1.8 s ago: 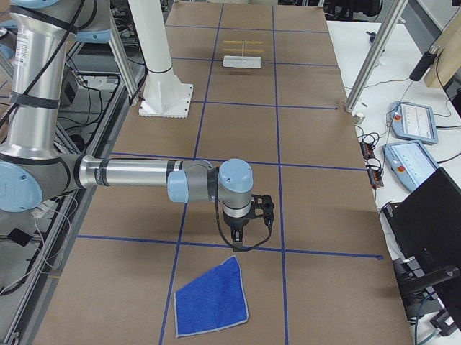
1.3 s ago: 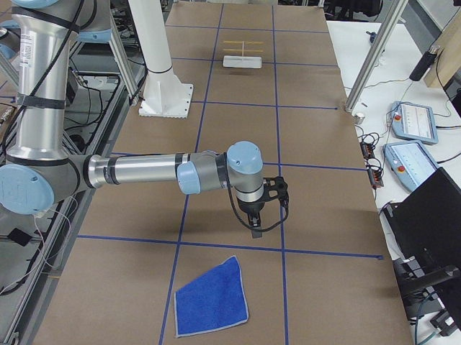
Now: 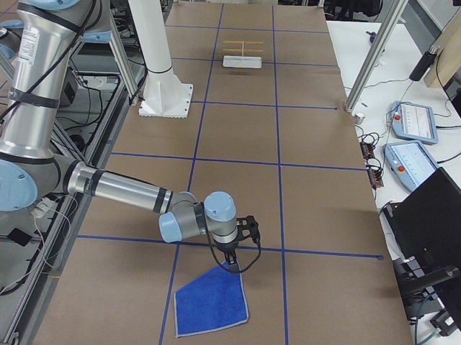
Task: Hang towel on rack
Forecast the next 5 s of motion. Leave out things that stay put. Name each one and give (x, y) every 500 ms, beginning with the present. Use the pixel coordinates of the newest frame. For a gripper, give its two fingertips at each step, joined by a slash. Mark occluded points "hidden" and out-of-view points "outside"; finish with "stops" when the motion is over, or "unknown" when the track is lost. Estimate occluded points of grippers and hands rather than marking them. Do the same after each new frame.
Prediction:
blue towel: (212, 300) (212, 300) (212, 300) (212, 300) (212, 300) (221, 287) (238, 260) (266, 222) (278, 177) (283, 141) (275, 121)
robot's left gripper: outside outside outside outside outside outside outside outside outside outside (277, 2)/(278, 1)
robot's right gripper: (228, 246)/(234, 269) (220, 255)/(227, 276) (216, 262)/(223, 281) (215, 263)/(221, 280) (217, 270)/(219, 275) (222, 265)/(222, 266) (245, 235)/(245, 236) (278, 197)/(278, 197) (294, 155)/(294, 155) (288, 118)/(288, 118) (279, 95)/(280, 95)

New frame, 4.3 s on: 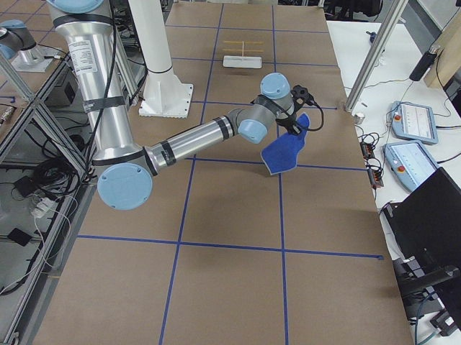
blue towel: (285, 148) (278, 128) (270, 109) (263, 93) (258, 89) (253, 86) (252, 86) (252, 86) (251, 86) (254, 85) (256, 80)
robot's left gripper: outside outside (275, 18)/(280, 16) (270, 39)/(279, 36) (264, 46)/(275, 43) (258, 55)/(268, 52) (258, 58)/(266, 55) (260, 59)/(264, 58) (262, 58)/(262, 58) (261, 57)/(262, 57) (259, 53)/(259, 53)
robot's right gripper: (291, 131)/(291, 131) (283, 101)/(284, 101) (272, 86)/(273, 86) (264, 76)/(264, 76) (257, 72)/(258, 72) (255, 70)/(255, 70) (254, 70)/(254, 70) (254, 70)/(254, 70) (253, 70)/(254, 70) (251, 65)/(256, 69) (265, 73)/(275, 83)

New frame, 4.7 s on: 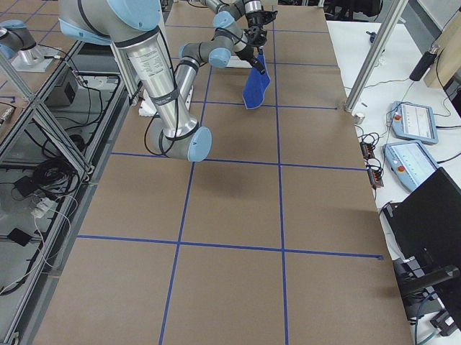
blue towel: (256, 85) (256, 77) (256, 68) (256, 60) (258, 52) (258, 48) (255, 48) (256, 52) stops
robot's left gripper: (261, 56)/(261, 56) (256, 49)/(256, 49) (260, 35)/(260, 35) (258, 34)/(258, 34) (259, 26)/(259, 26) (262, 21)/(262, 21) (259, 22)/(259, 22) (262, 22)/(258, 23) (268, 13)/(263, 17) outside/(263, 2) outside
robot's right gripper: (255, 67)/(263, 74) (274, 76)/(284, 87) (287, 80)/(297, 94) (299, 110)/(312, 124) (304, 150)/(319, 166) (303, 179)/(318, 199) (280, 222)/(295, 246) (254, 248)/(265, 276) (237, 261)/(245, 291) (247, 248)/(254, 276) (259, 231)/(266, 257)

